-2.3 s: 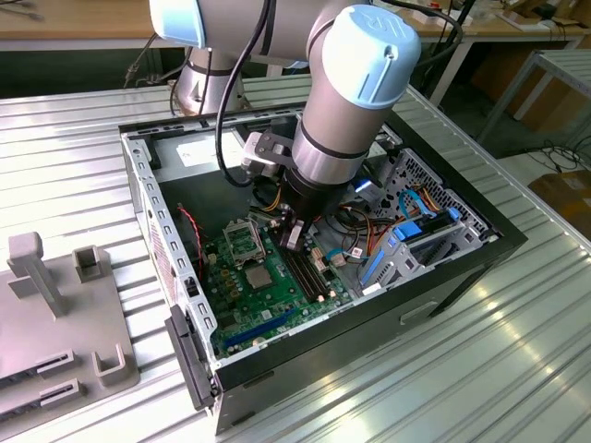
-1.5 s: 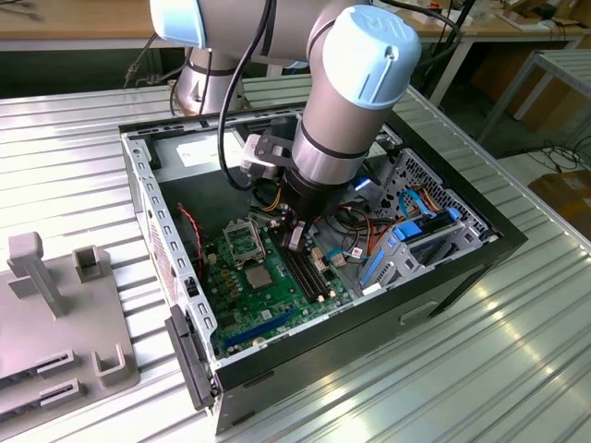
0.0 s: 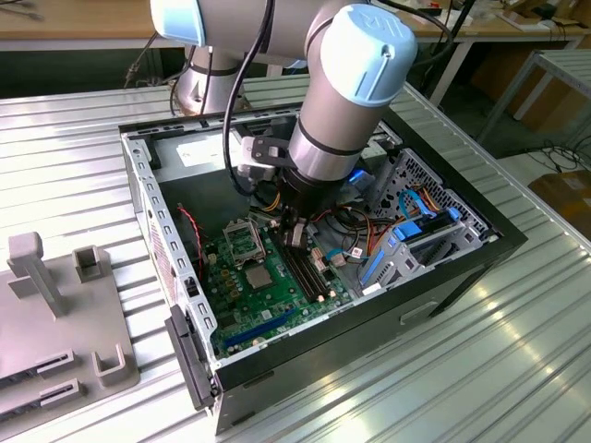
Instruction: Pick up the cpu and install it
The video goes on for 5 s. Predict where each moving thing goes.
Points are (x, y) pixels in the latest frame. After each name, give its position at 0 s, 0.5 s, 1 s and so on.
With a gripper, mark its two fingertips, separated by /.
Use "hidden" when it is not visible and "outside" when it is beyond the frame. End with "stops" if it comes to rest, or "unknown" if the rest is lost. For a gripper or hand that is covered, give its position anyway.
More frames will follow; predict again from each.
gripper: (283, 242)/(283, 243) (280, 239)/(280, 239) (278, 235)/(278, 236) (275, 231)/(275, 231) (275, 231)/(275, 231) (275, 231)/(275, 231) (275, 231)/(275, 231) (273, 228)/(273, 228) (271, 224)/(271, 225) stops

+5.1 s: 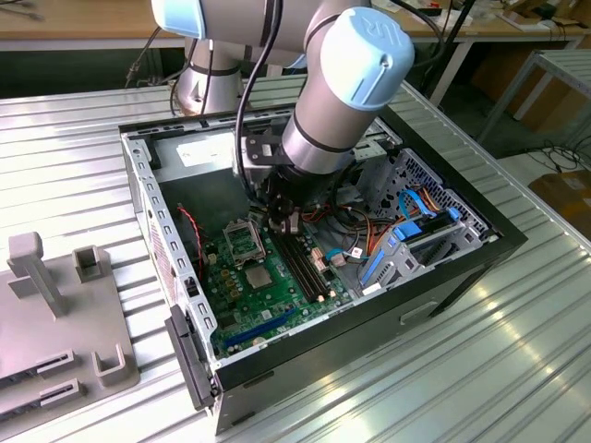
gripper: (269, 224)/(269, 224) (267, 220)/(267, 220) (265, 215)/(265, 215) (264, 212)/(264, 213) (263, 214)/(263, 215) (263, 217)/(263, 217) stops

